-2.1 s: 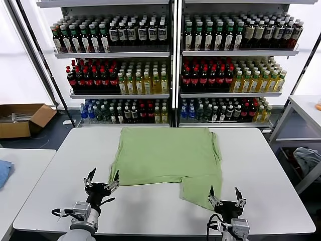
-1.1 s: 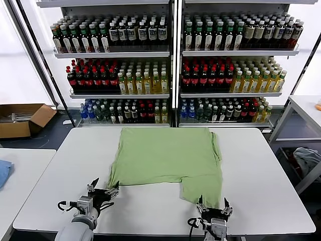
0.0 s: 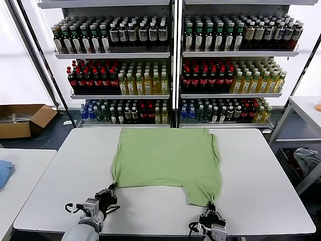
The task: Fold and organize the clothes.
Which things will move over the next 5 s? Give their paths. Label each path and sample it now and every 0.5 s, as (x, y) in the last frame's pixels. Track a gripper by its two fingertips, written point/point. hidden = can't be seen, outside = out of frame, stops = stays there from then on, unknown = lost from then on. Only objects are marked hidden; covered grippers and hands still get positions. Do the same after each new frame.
green polo shirt: (170, 161) (169, 162) (168, 159) (167, 152) (167, 146) (167, 145) (166, 145) (166, 145) (165, 146) (164, 148) (162, 150)
robot's left gripper: (115, 186)/(116, 186) (111, 182)/(112, 182) (110, 170)/(111, 170) (114, 151)/(115, 151) (114, 144)/(115, 144) (116, 143)/(120, 142) (107, 146)/(121, 144) (104, 151)/(121, 150) (104, 155)/(119, 155) (110, 161)/(115, 161) (110, 165)/(111, 165)
robot's right gripper: (210, 205)/(208, 205) (215, 198)/(213, 198) (214, 177)/(212, 177) (202, 149)/(201, 149) (199, 137)/(198, 137) (199, 136)/(194, 137) (209, 140)/(193, 139) (221, 154)/(203, 152) (219, 161)/(207, 159) (212, 168)/(211, 168) (211, 171)/(210, 171)

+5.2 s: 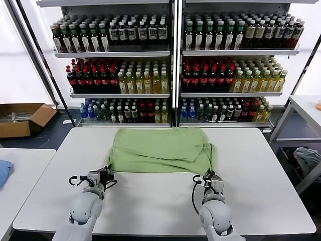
green polo shirt: (162, 151) (164, 165) (166, 178) (167, 183) stops
robot's left gripper: (109, 165)/(110, 165) (104, 184)/(105, 185) (101, 203)/(105, 203) (92, 177)/(110, 178) (100, 150)/(121, 153) (104, 146)/(122, 147) (104, 149)/(121, 151) (106, 156)/(123, 157) (112, 158)/(122, 159) (120, 158)/(121, 158) (117, 149)/(118, 150)
robot's right gripper: (213, 172)/(211, 172) (227, 196)/(225, 195) (236, 210)/(221, 208) (248, 181)/(223, 176) (230, 143)/(210, 142) (218, 131)/(201, 130) (207, 135)/(191, 134) (204, 139)/(188, 139) (199, 144)/(190, 144) (196, 146)/(195, 146) (198, 135)/(196, 135)

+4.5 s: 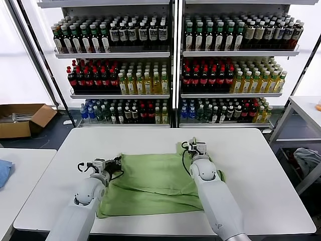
green polo shirt: (167, 183) (166, 181) (166, 182) (166, 187) (166, 191) (166, 193) (166, 194) (166, 194) (166, 194) (166, 194) (162, 194)
robot's left gripper: (120, 158)/(121, 158) (117, 149)/(118, 150) (117, 150)/(118, 150) (116, 157)/(117, 158) (115, 169)/(117, 169) (113, 171)/(114, 172) (113, 176)/(114, 176) (105, 173)/(115, 174) (95, 173)/(116, 174) (99, 182)/(114, 181) (107, 188)/(110, 188)
robot's right gripper: (196, 146)/(195, 146) (198, 135)/(196, 135) (199, 141)/(198, 141) (207, 165)/(205, 164) (213, 183)/(211, 183) (215, 188)/(214, 188) (217, 192)/(215, 192) (224, 191)/(211, 189) (229, 179)/(207, 175) (229, 177)/(206, 172) (229, 176)/(206, 171)

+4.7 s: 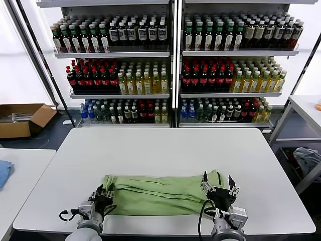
green polo shirt: (166, 194) (160, 194) (125, 191) (82, 187) (92, 186) (98, 185) (103, 185) (104, 185) stops
robot's left gripper: (102, 186)/(113, 185) (107, 189)/(108, 189) (75, 184)/(76, 184) (14, 166)/(15, 166) (74, 169)/(75, 169) (105, 170)/(106, 170) (120, 174)/(122, 174) (132, 178)/(146, 179) (114, 155)/(133, 155) (78, 168)/(98, 166) (70, 177)/(89, 174)
robot's right gripper: (229, 176)/(206, 171) (230, 175)/(207, 170) (231, 172)/(208, 167) (232, 171)/(209, 166) (236, 175)/(212, 170) (236, 182)/(212, 176) (235, 185)/(211, 180) (231, 185)/(208, 180) (228, 184)/(205, 179) (228, 181)/(205, 177) (226, 182)/(203, 177)

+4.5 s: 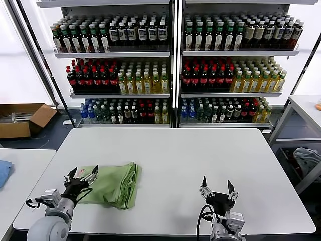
green polo shirt: (104, 185) (106, 185) (108, 185) (107, 185) (79, 179) (49, 172) (75, 174) (109, 179) (117, 182) stops
robot's left gripper: (78, 168)/(98, 166) (70, 177)/(89, 174) (75, 182)/(89, 179) (83, 181)/(87, 180) (58, 173)/(60, 173) (12, 156)/(14, 156) (100, 164)/(105, 165) (134, 170)/(140, 172) (141, 161)/(158, 165) (101, 158)/(122, 159) (87, 162)/(109, 162)
robot's right gripper: (228, 181)/(205, 177) (226, 182)/(203, 177) (225, 181)/(202, 177) (226, 180)/(203, 176) (226, 179)/(203, 175) (225, 180)/(202, 175) (227, 184)/(205, 180) (226, 186)/(204, 181) (216, 188)/(194, 184) (179, 183)/(160, 181) (162, 182)/(144, 181)

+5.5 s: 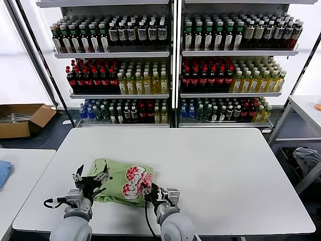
green polo shirt: (117, 182) (123, 182) (158, 178) (174, 176) (179, 176) (183, 176) stops
robot's left gripper: (84, 165)/(106, 165) (82, 165)/(104, 164) (81, 163)/(104, 161) (87, 165)/(109, 163) (91, 169)/(113, 167) (94, 172)/(115, 170) (94, 174)/(115, 172) (93, 175)/(115, 173) (94, 175)/(116, 173) stops
robot's right gripper: (152, 186)/(142, 186) (153, 185)/(151, 185) (184, 176)/(183, 177) (219, 167)/(213, 168) (212, 176)/(195, 177) (212, 186)/(192, 185) (212, 193)/(192, 190) (203, 175)/(182, 175) (189, 183)/(169, 186) (186, 190)/(166, 192) (197, 169)/(177, 170)

